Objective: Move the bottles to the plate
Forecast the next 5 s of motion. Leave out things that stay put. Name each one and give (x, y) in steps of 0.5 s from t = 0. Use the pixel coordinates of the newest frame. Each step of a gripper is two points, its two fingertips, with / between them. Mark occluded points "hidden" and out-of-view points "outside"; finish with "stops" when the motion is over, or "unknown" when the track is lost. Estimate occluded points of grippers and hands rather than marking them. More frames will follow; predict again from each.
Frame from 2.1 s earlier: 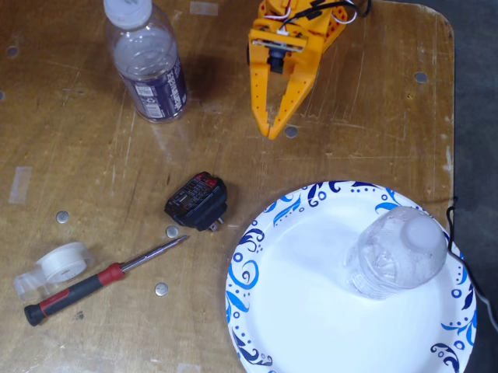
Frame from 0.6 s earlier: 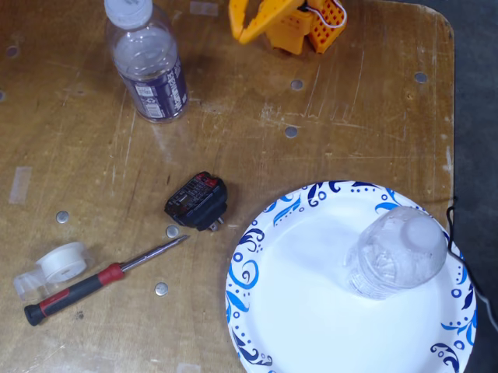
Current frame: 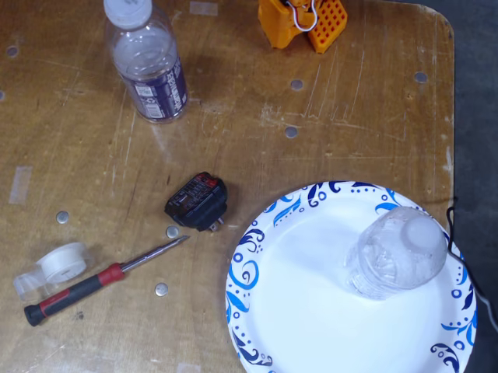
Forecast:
purple-labeled plastic bottle: (147, 62) (147, 62) (147, 62) (147, 62) (147, 62) (147, 62) (147, 62) (147, 61) (145, 60) (151, 62) (188, 90)
gripper: outside outside outside (129, 5)/outside (123, 18)/(105, 3) (114, 15)/outside (116, 21)/(100, 7) (115, 21)/(102, 10) (109, 16)/(100, 7) outside outside

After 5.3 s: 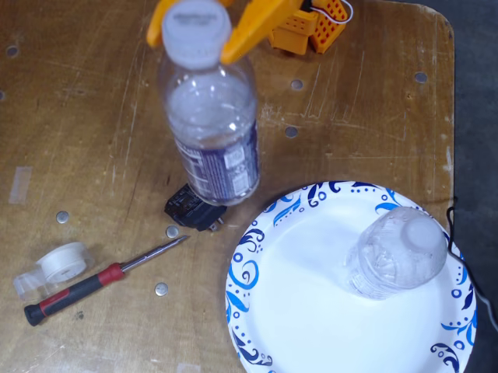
purple-labeled plastic bottle: (210, 107) (280, 241) (321, 285) (309, 291) (303, 286) (302, 283) (298, 281) (310, 283) (315, 283) stops
gripper: (206, 75)/(172, 78) (293, 271)/(254, 271) (362, 319)/(322, 319) (341, 319)/(303, 319) (336, 306)/(300, 308) (332, 301)/(297, 301) (325, 296)/(290, 298) (357, 293)/(308, 299) (349, 291)/(298, 297) (362, 230)/(306, 246) (331, 142)/(296, 154)

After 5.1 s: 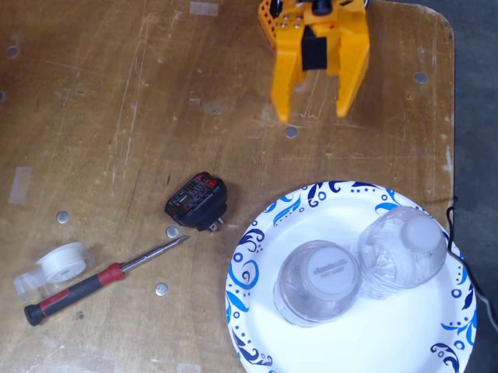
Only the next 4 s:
gripper: (331, 125)/(300, 136) (297, 71)/(289, 73) (284, 137)/(279, 138) (282, 152)/(277, 152) (286, 154)/(281, 153) (291, 154)/(290, 154) stops

